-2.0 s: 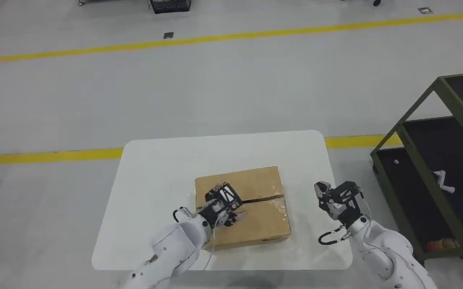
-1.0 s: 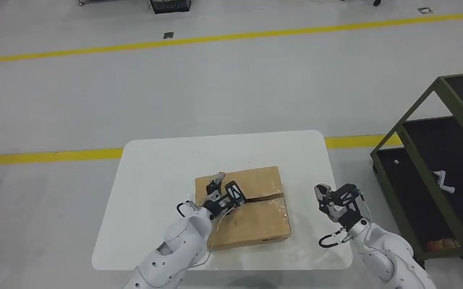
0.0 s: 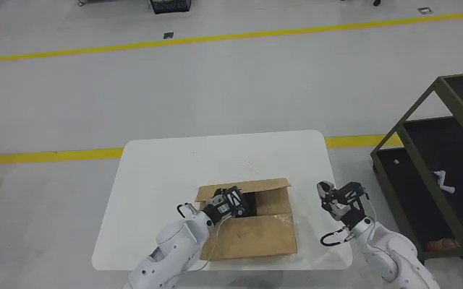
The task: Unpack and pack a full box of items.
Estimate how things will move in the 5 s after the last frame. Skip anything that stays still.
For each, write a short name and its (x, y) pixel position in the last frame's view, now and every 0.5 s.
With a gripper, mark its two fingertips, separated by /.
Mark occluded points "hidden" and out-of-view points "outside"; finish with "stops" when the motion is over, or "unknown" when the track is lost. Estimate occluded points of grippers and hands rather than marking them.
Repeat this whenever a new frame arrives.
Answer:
cardboard box: (246, 220) (247, 218) (246, 213) (245, 210) stops
robot's left gripper: (238, 187)/(240, 189) (229, 155)/(250, 182) (226, 137)/(252, 167) (228, 135)/(250, 164) (213, 139)/(243, 166) (193, 159)/(229, 184) (182, 178)/(221, 198) (169, 179)/(209, 197) (170, 178)/(209, 196) (162, 181)/(202, 199) (169, 180)/(208, 199)
robot's right gripper: (316, 185)/(316, 185) (316, 184)/(317, 184) (322, 184)/(322, 184) (322, 184)/(322, 184) (317, 183)/(318, 183) (295, 178)/(295, 178) (276, 167)/(276, 167) (269, 164)/(269, 163) (287, 181)/(287, 181) (305, 183)/(305, 183) (283, 205)/(283, 205)

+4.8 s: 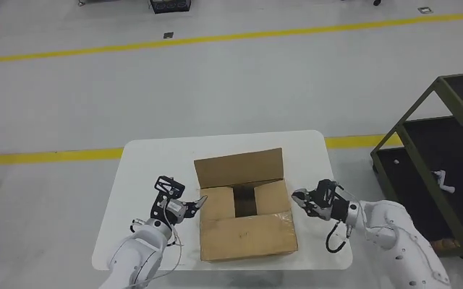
robot's left gripper: (168, 179)/(207, 198) (172, 181)/(210, 200) (172, 181)/(210, 200) (172, 181)/(210, 200) (172, 181)/(210, 200) (172, 181)/(210, 200) (172, 181)/(210, 200) (177, 186)/(212, 209) (183, 194)/(215, 221) (192, 204)/(222, 237) (190, 205)/(219, 240)
robot's right gripper: (291, 197)/(291, 197) (282, 213)/(286, 197) (282, 228)/(291, 191) (282, 230)/(286, 199) (281, 233)/(283, 203) (279, 244)/(278, 210) (280, 257)/(272, 219) (272, 248)/(271, 243) (268, 242)/(268, 242) (266, 244)/(266, 243) (283, 253)/(276, 208)

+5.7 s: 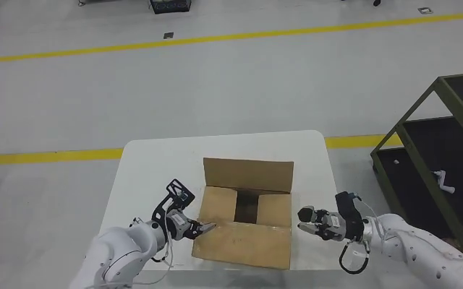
cardboard box: (245, 215) (245, 215) (245, 215) (244, 214) (237, 213) (232, 211) (230, 210) stops
robot's left gripper: (184, 197)/(216, 227) (184, 196)/(216, 225) (184, 196)/(216, 225) (184, 196)/(216, 225) (184, 196)/(216, 225) (184, 196)/(216, 225) (185, 198)/(216, 227) (198, 204)/(225, 238) (203, 203)/(229, 240) (225, 210)/(249, 245) (231, 209)/(257, 240)
robot's right gripper: (298, 230)/(298, 212) (297, 216)/(297, 216) (294, 210)/(294, 210) (291, 210)/(291, 210) (281, 205)/(281, 205) (271, 197)/(271, 197) (273, 200)/(273, 199) (269, 191)/(269, 191) (291, 190)/(291, 190) (300, 192)/(300, 192) (299, 196)/(300, 195)

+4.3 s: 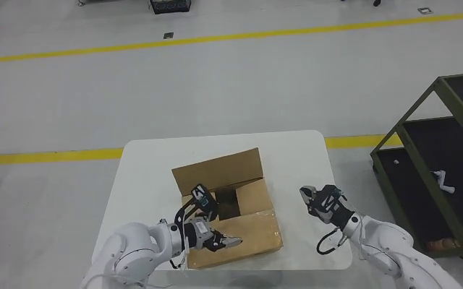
robot's left gripper: (216, 207)/(241, 244) (231, 209)/(257, 240) (233, 209)/(259, 233) (232, 205)/(258, 226) (233, 208)/(258, 230) (235, 215)/(258, 241) (243, 221)/(253, 234) (248, 224)/(248, 224) (247, 211)/(248, 212) (249, 212)/(250, 213) (251, 217)/(252, 218)
robot's right gripper: (298, 191)/(298, 190) (300, 194)/(300, 194) (296, 196)/(296, 196) (297, 197)/(297, 197) (295, 199)/(295, 199) (296, 204)/(296, 204) (295, 204)/(295, 204) (294, 203)/(294, 203) (297, 206)/(297, 205) (297, 231)/(297, 231) (287, 235)/(287, 235)

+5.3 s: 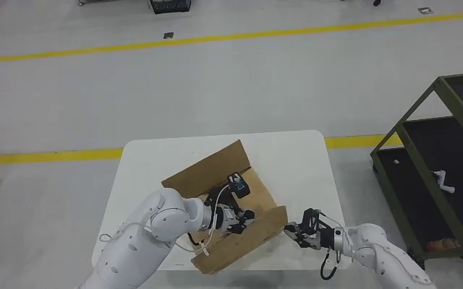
cardboard box: (225, 207) (224, 207) (226, 210) (227, 214) (228, 216) (230, 218) (230, 218) (229, 218) (225, 219) (219, 221) (213, 223)
gray metal part: hidden hidden hidden hidden hidden hidden (246, 233) (246, 233) (241, 236) (235, 239) (229, 242)
robot's left gripper: (253, 220)/(254, 222) (252, 225)/(266, 253) (256, 237)/(274, 279) (254, 252)/outside (253, 251)/outside (250, 234)/(269, 273) (232, 216)/(254, 248) (227, 211)/(250, 237) (214, 202)/(239, 223) (179, 198)/(214, 208) (180, 202)/(216, 218)
robot's right gripper: (283, 232)/(283, 232) (283, 227)/(283, 227) (301, 213)/(301, 213) (299, 210)/(300, 210) (288, 216)/(288, 216) (281, 229)/(281, 229) (288, 219)/(288, 219) (284, 220)/(284, 219) (264, 234)/(264, 234) (277, 209)/(277, 209) (283, 204)/(284, 203)

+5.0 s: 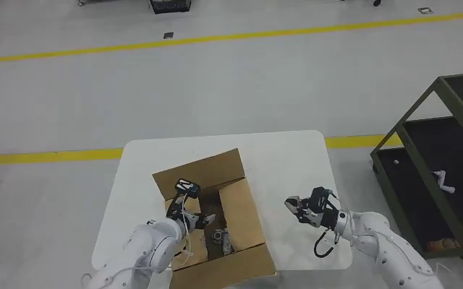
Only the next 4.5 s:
cardboard box: (213, 223) (213, 223) (213, 223) (213, 223) (215, 223) (217, 223) (221, 224) (229, 226) stops
round metal flange: (218, 236) (218, 236) (218, 236) (219, 235) (220, 235) (222, 234) (225, 235) (233, 237) (239, 238) (239, 238)
gray metal part: (229, 242) (229, 242) (229, 242) (229, 242) (230, 242) (231, 242) (234, 243) (243, 248) (249, 251) (249, 251)
robot's left gripper: (180, 202)/(216, 218) (179, 201)/(215, 221) (184, 211)/(217, 233) (179, 205)/(209, 229) (184, 209)/(197, 221) (186, 207)/(189, 210) (198, 206)/(199, 207) (193, 198)/(212, 207) (152, 183)/(193, 200) (132, 183)/(171, 200)
robot's right gripper: (283, 204)/(284, 203) (288, 202)/(289, 202) (290, 208)/(290, 207) (292, 211)/(292, 210) (292, 212)/(292, 212) (293, 211)/(293, 211) (296, 209)/(296, 209) (294, 210)/(295, 210) (288, 210)/(289, 210) (283, 211)/(283, 211)

